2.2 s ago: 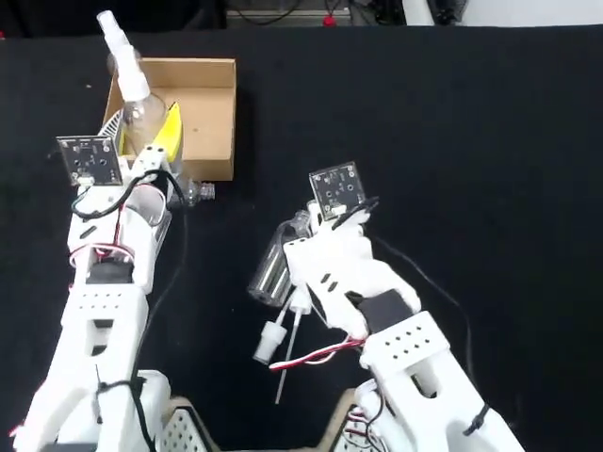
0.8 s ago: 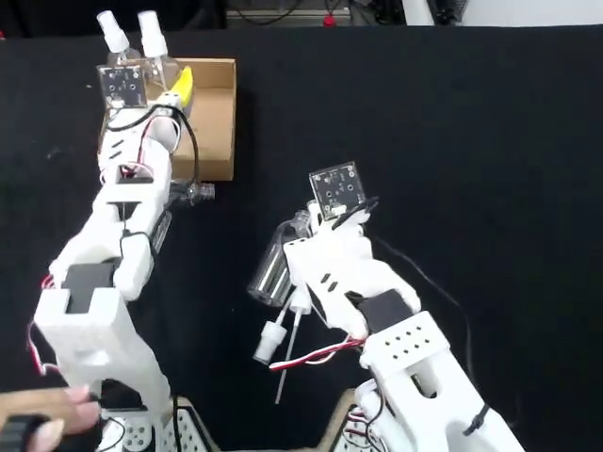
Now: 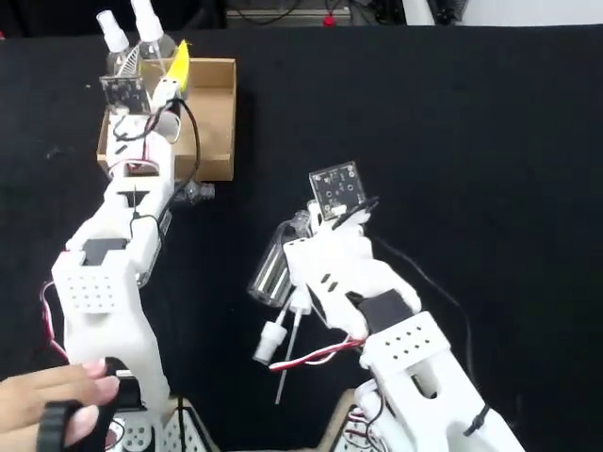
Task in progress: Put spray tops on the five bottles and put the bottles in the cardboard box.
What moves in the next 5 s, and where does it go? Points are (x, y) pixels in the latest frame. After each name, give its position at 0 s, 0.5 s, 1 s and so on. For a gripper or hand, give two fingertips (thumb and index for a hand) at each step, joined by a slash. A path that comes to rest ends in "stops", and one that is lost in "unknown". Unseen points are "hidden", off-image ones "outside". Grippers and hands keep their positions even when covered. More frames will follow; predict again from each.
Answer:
clear bottle with white spray top: (158, 55) (165, 65) (162, 62) (158, 60) (157, 58) (164, 63) (167, 66) (169, 68) (170, 73) (171, 78) (172, 81)
left gripper: (139, 44)/(185, 40) (146, 56)/(190, 52) (143, 54)/(186, 49) (140, 52)/(182, 46) (139, 52)/(180, 46) (145, 59)/(187, 53) (148, 62)/(191, 57) (150, 62)/(193, 57) (151, 60)/(196, 57) (151, 69)/(205, 69) (150, 71)/(212, 75)
hand on the left: (97, 410)/(119, 383) (101, 380)/(121, 355) (103, 370)/(124, 349) (105, 360)/(127, 344) (109, 352)/(131, 341) (120, 358)/(134, 349) (123, 361)/(136, 353) (117, 361)/(133, 352) (111, 361)/(128, 350) (101, 372)/(123, 358) (86, 396)/(114, 377)

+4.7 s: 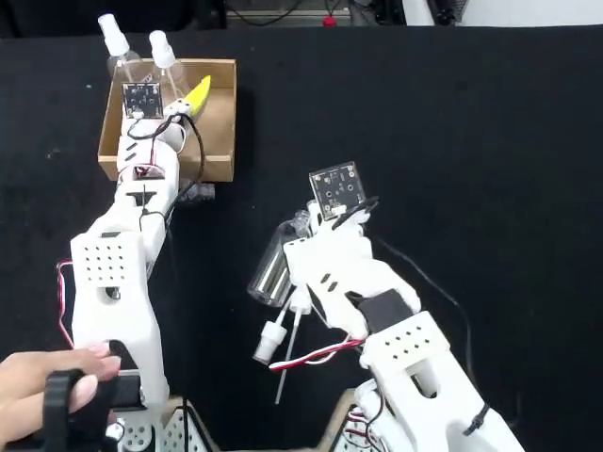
clear plastic bottle: (141, 250) (141, 250) (141, 250) (141, 250) (141, 250) (141, 250) (141, 250) (141, 250) (141, 250) (146, 258) (153, 270)
left gripper: (152, 73)/(210, 75) (149, 70)/(213, 74) (123, 92)/(188, 91) (97, 114)/(163, 107) (88, 170)/(158, 161) (92, 243)/(162, 239) (99, 264)/(166, 266) (105, 263)/(170, 269) (108, 270)/(173, 278) (112, 276)/(167, 290) (115, 281)/(155, 301)
hand on the left: (96, 378)/(121, 363) (79, 409)/(109, 387) outside outside outside outside outside outside outside outside outside

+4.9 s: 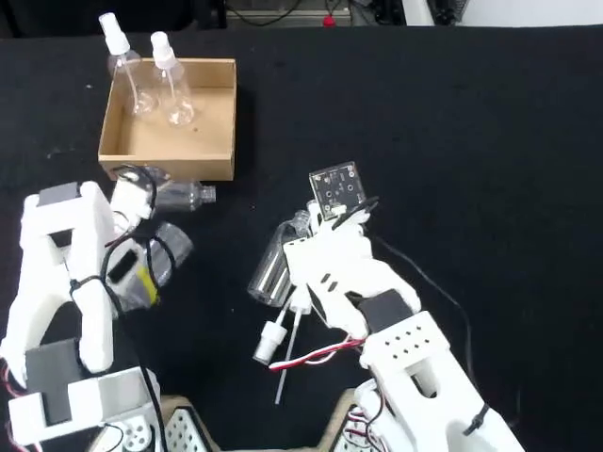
left gripper: (115, 281)/(156, 302) (113, 281)/(151, 297) (110, 281)/(146, 292) (104, 284)/(143, 289) (124, 330)/(176, 312) (94, 302)/(140, 282) (81, 296)/(131, 260) (107, 287)/(163, 231) (122, 308)/(162, 228) (128, 307)/(162, 227) (132, 300)/(158, 233)

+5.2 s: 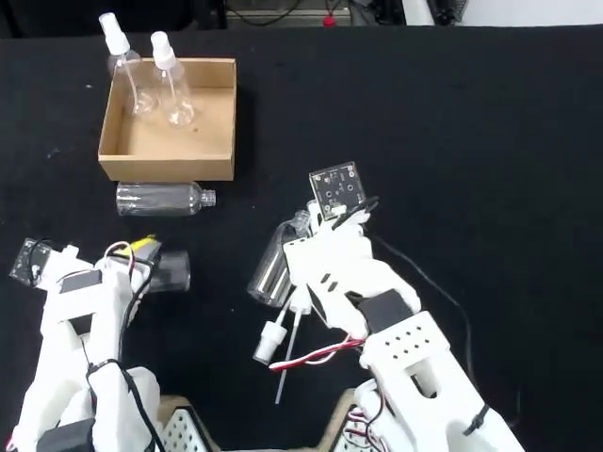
clear plastic bottle: (141, 272) (141, 299) (149, 317) (145, 306) (153, 299) (155, 298) (154, 298) (154, 298) (148, 298) (152, 286) (159, 275)
left gripper: (135, 298)/(154, 238) (120, 309)/(156, 267) (127, 298)/(181, 296) (123, 285)/(179, 285) (121, 281)/(195, 284) (124, 272)/(194, 278) (127, 277)/(193, 286) (128, 281)/(195, 291) (128, 282)/(183, 293) (133, 269)/(186, 279) (140, 257)/(194, 266)
right gripper: (307, 229)/(329, 220) (307, 229)/(329, 220) (307, 229)/(329, 220) (307, 229)/(329, 220) (307, 229)/(329, 220) (307, 229)/(329, 220) (307, 229)/(329, 220) (307, 229)/(329, 220) (307, 229)/(329, 220) (315, 230)/(339, 222) (323, 231)/(351, 223)

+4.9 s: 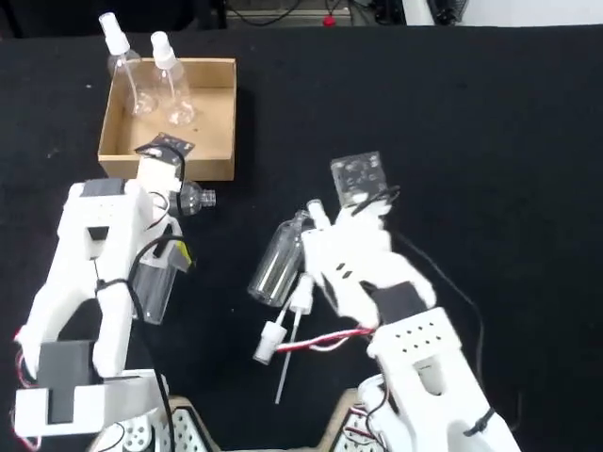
clear plastic bottle: (157, 274) (167, 279) (170, 284) (168, 287) (168, 289) (169, 277) (181, 262) (198, 250) (217, 253) (223, 260) (225, 263)
white spray top with tube: (326, 245) (326, 245) (326, 245) (329, 245) (331, 244) (343, 237) (359, 187) (374, 113) (351, 108) (330, 122) (304, 126)
left gripper: (139, 256)/(192, 266) (148, 260)/(202, 268) (151, 264)/(206, 271) (150, 267)/(206, 273) (150, 269)/(206, 275) (151, 256)/(207, 261) (163, 235)/(219, 241) (180, 216)/(236, 224) (201, 219)/(256, 236) (208, 223)/(262, 245) (211, 224)/(263, 248)
right gripper: (323, 232)/(349, 224) (323, 228)/(362, 221) (308, 228)/(354, 220) (298, 230)/(344, 221) (305, 228)/(339, 220) (326, 210)/(353, 205) (348, 153)/(377, 153) (365, 75)/(397, 81) (342, 67)/(375, 75) (318, 81)/(354, 91) (291, 88)/(327, 94)

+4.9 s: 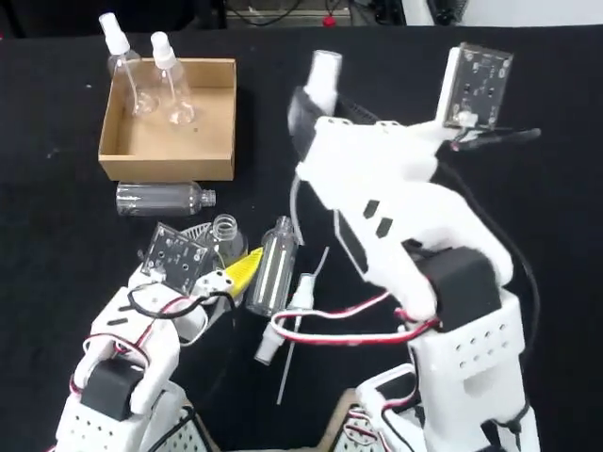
clear plastic bottle: (224, 263) (226, 264) (231, 266) (236, 268) stops
white spray top with tube: (312, 127) (273, 122) (263, 121) (260, 124) (261, 143) (261, 162) (261, 181) (251, 199) (242, 215) (241, 225) (243, 228)
left gripper: (211, 224)/(263, 248) (211, 226)/(264, 248) (218, 228)/(270, 251) (224, 231)/(276, 255) stops
right gripper: (300, 89)/(335, 94) (258, 88)/(295, 92) (249, 88)/(285, 93) (248, 93)/(285, 98) (249, 113)/(285, 118) (251, 134)/(286, 137) (250, 155)/(285, 156) (236, 175)/(271, 169) (223, 194)/(256, 183) (224, 208)/(256, 196) (227, 211)/(260, 201)

